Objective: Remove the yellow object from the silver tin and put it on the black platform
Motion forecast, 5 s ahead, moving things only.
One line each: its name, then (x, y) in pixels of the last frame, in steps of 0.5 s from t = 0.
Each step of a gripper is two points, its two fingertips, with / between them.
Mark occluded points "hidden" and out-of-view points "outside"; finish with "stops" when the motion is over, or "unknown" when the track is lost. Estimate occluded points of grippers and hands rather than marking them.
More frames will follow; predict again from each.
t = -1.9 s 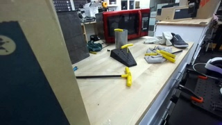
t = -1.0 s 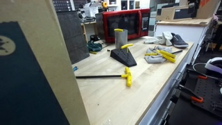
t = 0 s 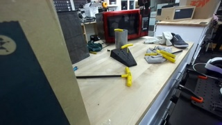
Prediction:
yellow T-handle hex key: (119, 34) (119, 34) (119, 34) (119, 34) (119, 34) (119, 34) (119, 34) (119, 34) (119, 34) (120, 27) (122, 21)
gripper: (146, 15)/(142, 14) (131, 15)/(126, 17) (123, 16)/(118, 17) (123, 16)/(118, 17) (123, 22)/(118, 24) (122, 27)/(117, 29) (121, 29)/(117, 31) (119, 31)/(118, 32) (119, 31)/(118, 31) (120, 25)/(119, 25) (122, 16)/(122, 17)

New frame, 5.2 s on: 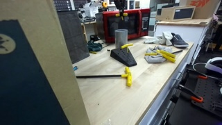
yellow T-handle hex key: (122, 18) (121, 18) (121, 23) (122, 27) (122, 32) stops
gripper: (122, 16)/(121, 16) (121, 15)/(121, 16) (122, 20)/(121, 20) (123, 25)/(122, 24) (122, 30)/(121, 30) (122, 31)/(121, 30) (124, 29)/(119, 29) (125, 25)/(118, 26) (126, 26)/(119, 28) (126, 29)/(121, 31) (124, 30)/(123, 31)

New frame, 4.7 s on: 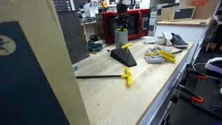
yellow T-handle hex key: (122, 33) (122, 33) (121, 28) (123, 21) (125, 23) (128, 25) (128, 29) (125, 33) (123, 37) (122, 40) (123, 43)
gripper: (125, 30)/(122, 31) (124, 30)/(122, 31) (123, 25)/(122, 25) (125, 16)/(124, 17) (127, 10)/(126, 11) (128, 18)/(128, 19) (131, 26)/(131, 26) (128, 30)/(129, 30) (123, 34)/(124, 34) (122, 37)/(123, 38) (124, 40)/(125, 40)

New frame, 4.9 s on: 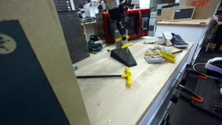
yellow T-handle hex key: (123, 42) (124, 44) (124, 45) (124, 45) stops
gripper: (124, 39)/(124, 40) (125, 41)/(126, 42) (124, 41)/(125, 42) (125, 42)/(125, 43) (124, 42)/(126, 44) (124, 36)/(129, 42) (126, 34)/(128, 37) (124, 35)/(124, 36) (116, 39)/(116, 39) (115, 43)/(115, 43) (116, 44)/(116, 44)

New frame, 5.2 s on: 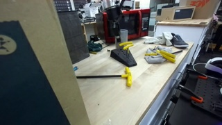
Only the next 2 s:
gripper: (119, 42)/(119, 42) (121, 37)/(121, 37) (125, 29)/(125, 29) (135, 29)/(134, 29) (145, 24)/(141, 26)

